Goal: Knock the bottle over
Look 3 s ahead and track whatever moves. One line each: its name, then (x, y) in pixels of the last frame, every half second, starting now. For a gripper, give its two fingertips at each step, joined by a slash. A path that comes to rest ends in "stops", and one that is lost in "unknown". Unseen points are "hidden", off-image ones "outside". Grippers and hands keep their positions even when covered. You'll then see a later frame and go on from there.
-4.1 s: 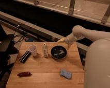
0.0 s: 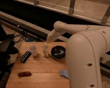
small clear plastic bottle: (45, 51) (45, 51) (45, 51) (45, 51) (45, 51) (44, 54) (42, 63)
robot's right gripper: (48, 42)/(50, 43) (46, 42)/(48, 43) (45, 42)/(47, 43) (44, 42)/(46, 43) (46, 46)/(47, 46) (45, 50)/(47, 50) (42, 51)/(47, 52)

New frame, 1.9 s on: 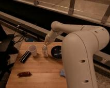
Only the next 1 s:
small clear plastic bottle: (45, 51) (44, 52) (42, 63)
robot's right gripper: (45, 45)/(47, 46) (45, 49)/(47, 50) (43, 51)/(46, 52)

